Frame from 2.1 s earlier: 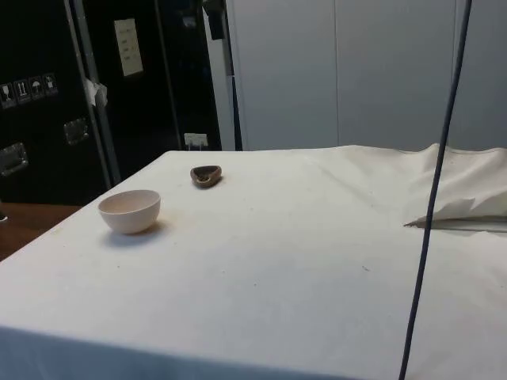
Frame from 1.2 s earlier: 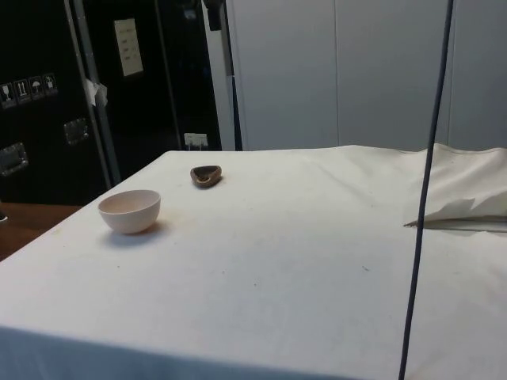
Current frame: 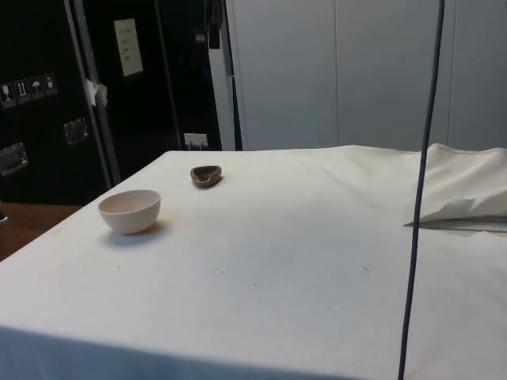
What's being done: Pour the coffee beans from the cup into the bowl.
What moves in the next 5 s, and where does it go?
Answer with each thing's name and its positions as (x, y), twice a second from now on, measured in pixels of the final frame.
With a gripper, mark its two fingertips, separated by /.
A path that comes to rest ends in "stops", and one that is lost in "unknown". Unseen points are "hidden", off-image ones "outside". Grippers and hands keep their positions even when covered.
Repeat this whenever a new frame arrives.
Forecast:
black robot gripper: (214, 47)/(219, 40) (209, 69)/(216, 61) (204, 90)/(213, 82) (201, 111)/(211, 101) (204, 126)/(213, 117) (207, 141)/(216, 132) (210, 154)/(219, 146) (209, 161)/(219, 150) (209, 167)/(220, 154) (212, 169)/(223, 155) (216, 168)/(228, 155)

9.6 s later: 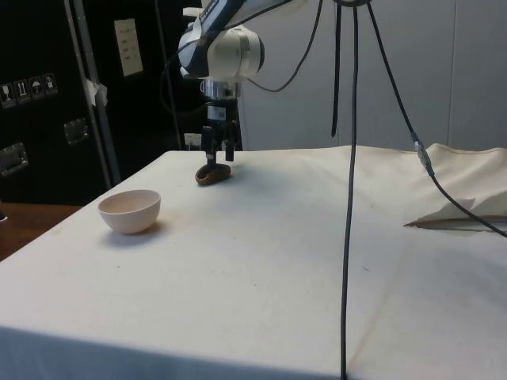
small brown cup: (213, 174) (214, 174) (214, 173) (214, 171) (210, 163) (205, 153) (198, 138) (192, 124) (184, 111) (175, 101) (164, 99)
black robot gripper: (212, 168)/(229, 161) (214, 168)/(227, 162) (217, 167)/(225, 164) (219, 165)/(223, 163) (215, 157)/(219, 155) (210, 146)/(214, 144) (203, 132)/(207, 129) (195, 118)/(199, 115) (189, 105)/(192, 103) (180, 95)/(184, 93) (169, 93)/(173, 90)

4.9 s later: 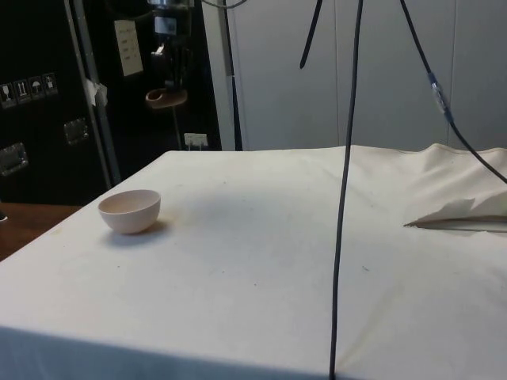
small brown cup: (166, 98) (156, 104) (145, 109) (138, 116) (136, 124) (134, 129) (134, 131) (133, 134) (131, 137) stops
black robot gripper: (171, 92)/(175, 89) (160, 97)/(165, 94) (150, 102)/(154, 99) (142, 108)/(147, 105) (140, 115)/(145, 112) (138, 120)/(143, 117) (138, 122)/(143, 119) (136, 124)/(141, 121) (133, 127)/(138, 123) stops

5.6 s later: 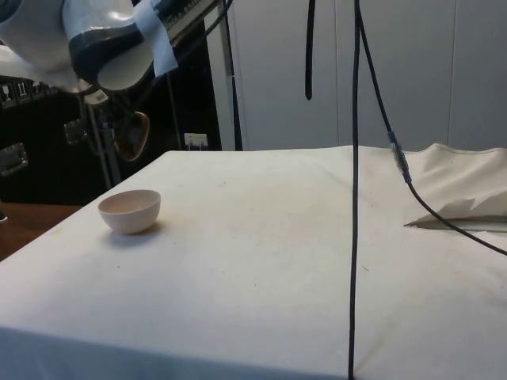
small brown cup: (130, 135) (127, 132) (125, 133) (126, 141) (123, 139) (120, 138) (119, 137) hidden hidden hidden hidden
black robot gripper: (131, 123)/(135, 120) (128, 120)/(132, 116) (125, 120)/(129, 116) (126, 128)/(130, 124) (123, 126)/(127, 123) (121, 125)/(125, 121) (119, 124)/(123, 119) (119, 122)/(122, 118) (118, 121)/(121, 116) stops

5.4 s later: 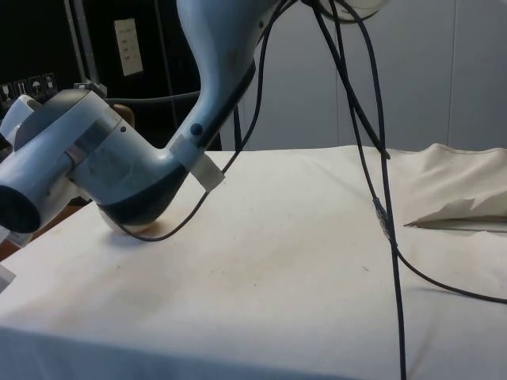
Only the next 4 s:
small brown cup: (116, 129) (115, 125) (114, 120) hidden hidden hidden hidden hidden (115, 90)
black robot gripper: (116, 117)/(118, 112) (114, 113)/(116, 108) (113, 108)/(116, 102) (113, 103)/(116, 97) (113, 98)/(116, 93) (113, 93)/(116, 88) (113, 89)/(117, 84) (114, 84)/(118, 79) (115, 79)/(119, 75)

